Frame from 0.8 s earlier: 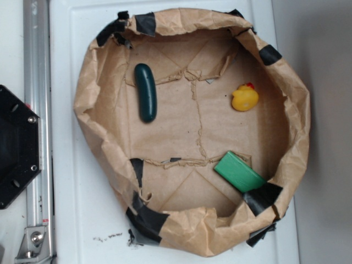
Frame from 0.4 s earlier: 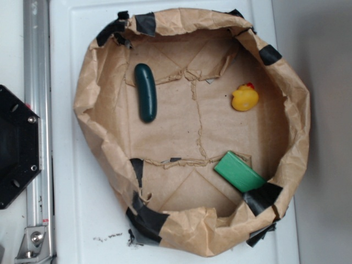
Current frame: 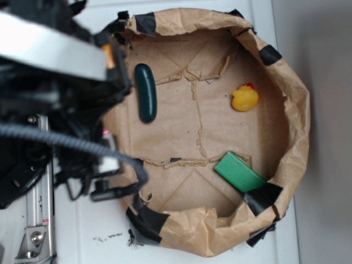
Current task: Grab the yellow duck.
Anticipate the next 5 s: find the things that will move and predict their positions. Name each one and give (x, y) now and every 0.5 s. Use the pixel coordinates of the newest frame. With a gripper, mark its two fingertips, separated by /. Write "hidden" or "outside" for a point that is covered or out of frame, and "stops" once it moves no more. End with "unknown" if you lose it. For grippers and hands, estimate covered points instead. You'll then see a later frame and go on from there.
green block: (240, 174) (240, 174) (240, 174) (240, 174) (240, 174) (239, 177) (239, 179) stops
black robot gripper: (102, 61)/(99, 135) (161, 62)/(161, 128) (221, 63)/(223, 121) (234, 63)/(234, 115) (238, 66)/(238, 116) (239, 75)/(239, 124) (240, 84)/(239, 133) (242, 89)/(240, 139) (245, 82)/(244, 133) (248, 76)/(247, 127) (250, 76)/(249, 126)

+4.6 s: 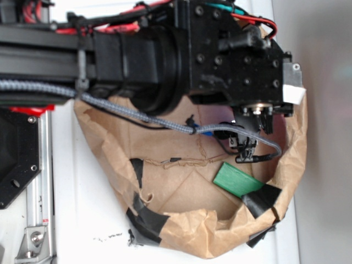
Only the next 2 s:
black robot gripper: (249, 74)/(247, 125) (250, 77)/(249, 126) (252, 79)/(251, 127) (248, 84)/(246, 124) (242, 91)/(240, 119)

